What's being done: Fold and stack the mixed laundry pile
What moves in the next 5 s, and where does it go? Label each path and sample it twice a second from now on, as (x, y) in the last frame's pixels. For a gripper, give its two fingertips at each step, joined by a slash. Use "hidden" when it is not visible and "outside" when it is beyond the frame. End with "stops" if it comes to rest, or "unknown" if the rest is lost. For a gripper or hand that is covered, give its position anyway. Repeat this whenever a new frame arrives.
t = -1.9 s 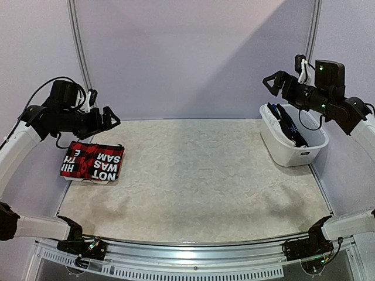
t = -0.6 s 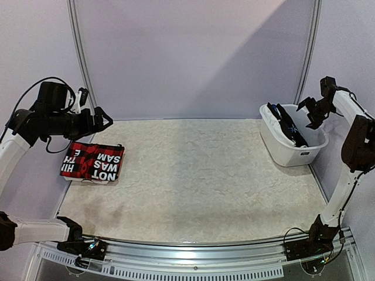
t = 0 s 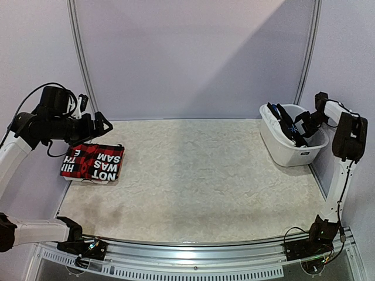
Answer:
black T-shirt with blue star: (291, 126) (291, 126) (292, 126) (297, 122) (294, 108) (265, 94) (236, 98) (234, 102) (221, 107) (228, 138) (235, 169)
robot's left gripper: (93, 136)/(113, 127) (96, 139)/(116, 130) (98, 140)/(119, 132) (98, 138)/(119, 130) (97, 134)/(117, 127) (98, 132)/(117, 125) (99, 132)/(116, 125) (100, 132)/(116, 125) (103, 131)/(117, 125) (112, 145)/(125, 140) (145, 152)/(159, 150)
robot's right gripper: (294, 124)/(301, 136) (289, 126)/(293, 132) (290, 130)/(290, 131) (294, 106)/(294, 106) (286, 85)/(286, 85) (261, 35)/(261, 35) (255, 41)/(255, 41) (240, 24)/(240, 24) (222, 30)/(222, 30) (272, 150)/(272, 150) (270, 183)/(271, 183)

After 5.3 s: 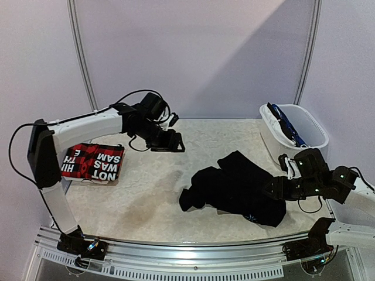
black T-shirt with blue star: (239, 190) (239, 190) (239, 190) (239, 190) (238, 191) (237, 192) (233, 188) (213, 169) (218, 180) stops
robot's left gripper: (170, 150)/(184, 151) (194, 165)/(209, 168) (202, 177)/(209, 178) (200, 185)/(200, 185) (198, 186)/(198, 186) (197, 189)/(197, 189) (192, 178)/(192, 178) (168, 152)/(168, 152) (138, 196)/(154, 201) (136, 187)/(152, 188) (144, 187)/(155, 187)
robot's right gripper: (263, 191)/(274, 192) (257, 169)/(276, 173) (239, 157)/(257, 160) (230, 149)/(244, 149) (229, 152)/(239, 151) (231, 153)/(231, 153) (229, 136)/(229, 136) (240, 88)/(240, 88) (259, 110)/(260, 110) (264, 119)/(264, 119) (260, 118)/(260, 118)

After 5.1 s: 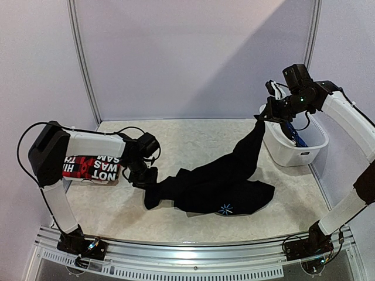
black T-shirt with blue star: (217, 182) (217, 182) (216, 181) (214, 177) (210, 171) (207, 168) (196, 159) (193, 147) (198, 128) (202, 108) (203, 109)
robot's left gripper: (146, 188)/(156, 188) (142, 185)/(152, 185) (153, 183)/(154, 183) (147, 169)/(147, 169) (132, 148)/(132, 148) (125, 146)/(125, 146) (117, 127)/(117, 127) (107, 102)/(107, 102) (96, 70)/(96, 70) (85, 31)/(85, 31) outside
robot's right gripper: (260, 118)/(260, 118) (260, 117)/(260, 117) (258, 116)/(259, 116) (259, 101)/(260, 101) (260, 96)/(260, 96) (260, 89)/(260, 89) (268, 73)/(268, 73) (279, 48)/(279, 48) (303, 18)/(304, 18) outside outside

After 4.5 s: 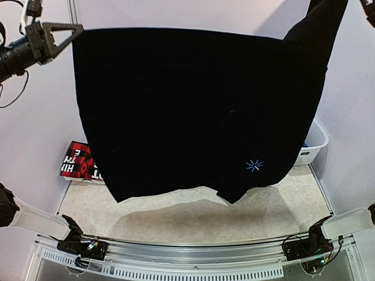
black T-shirt with blue star: (202, 107) (201, 115) (180, 184) (177, 193) (175, 201) (175, 201) (175, 201) (177, 201) (185, 199) stops
robot's left gripper: (83, 26)/(83, 26) (86, 0)/(86, 0) (129, 123)/(131, 122) (123, 130)/(137, 125) (120, 145)/(136, 143) (116, 164)/(132, 163) (122, 169)/(136, 168) (133, 177)/(146, 177) (140, 174)/(153, 174) (142, 171)/(156, 170) (143, 169)/(156, 168)
robot's right gripper: outside outside (231, 88)/(240, 84) (231, 102)/(247, 99) (219, 142)/(231, 141) (220, 168)/(228, 168) (222, 177)/(229, 178) (230, 175)/(237, 176) (244, 170)/(250, 171) (255, 157)/(260, 156) (244, 153)/(253, 153)

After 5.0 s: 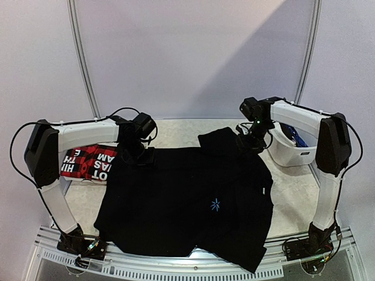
black T-shirt with blue star: (187, 199) (187, 199) (187, 199) (189, 198) (193, 193) (196, 186) stops
robot's left gripper: (143, 169)/(156, 168) (146, 165)/(159, 164) (141, 164)/(154, 164) (156, 160)/(169, 160) (165, 157)/(176, 155) (172, 146)/(182, 142) (167, 147)/(178, 143) (149, 133)/(162, 128) (130, 160)/(144, 158) (122, 186)/(137, 186) (125, 202)/(138, 201)
robot's right gripper: (238, 157)/(249, 156) (232, 153)/(243, 153) (235, 153)/(244, 153) (240, 147)/(248, 147) (243, 141)/(250, 141) (243, 129)/(251, 129) (238, 119)/(247, 120) (235, 105)/(246, 106) (240, 148)/(253, 149) (253, 195)/(263, 195) (254, 204)/(263, 204)

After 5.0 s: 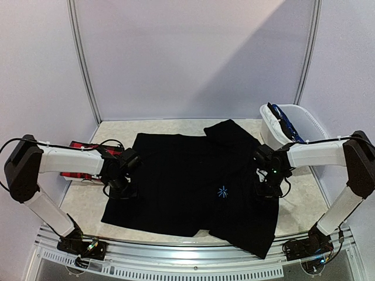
robot's left gripper: (125, 202)/(138, 201) (123, 207)/(136, 205) (110, 212)/(123, 209) (101, 224)/(113, 220) (104, 225)/(115, 220) (103, 228)/(112, 225) (107, 228)/(113, 225) (112, 224)/(112, 224) (112, 224)/(112, 224) (114, 222)/(114, 222) (115, 221)/(115, 221)
robot's right gripper: (254, 204)/(263, 204) (266, 201)/(275, 202) (268, 193)/(278, 193) (268, 191)/(280, 192) (269, 194)/(281, 194) (269, 194)/(281, 194) (269, 198)/(281, 198) (270, 206)/(282, 207) (271, 225)/(287, 227) (271, 239)/(289, 241) (270, 239)/(285, 241)

